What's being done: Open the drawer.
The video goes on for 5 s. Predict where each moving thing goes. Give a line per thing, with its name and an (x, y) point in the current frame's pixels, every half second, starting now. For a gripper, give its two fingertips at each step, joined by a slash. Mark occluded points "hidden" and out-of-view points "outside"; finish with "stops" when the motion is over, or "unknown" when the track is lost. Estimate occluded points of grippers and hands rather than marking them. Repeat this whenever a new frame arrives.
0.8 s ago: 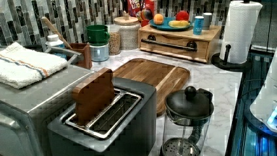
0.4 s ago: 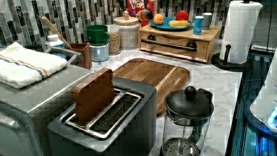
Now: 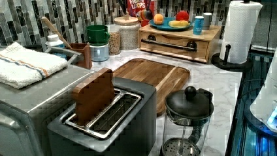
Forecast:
black robot gripper: (125, 13)/(139, 6) (129, 19)/(144, 12) (138, 25)/(151, 18) (148, 28)/(159, 21) (155, 29)/(164, 21) (155, 33)/(164, 25) (154, 39)/(163, 31) (153, 44)/(162, 36) (153, 48)/(162, 40) (153, 52)/(162, 44) (155, 55)/(164, 47)

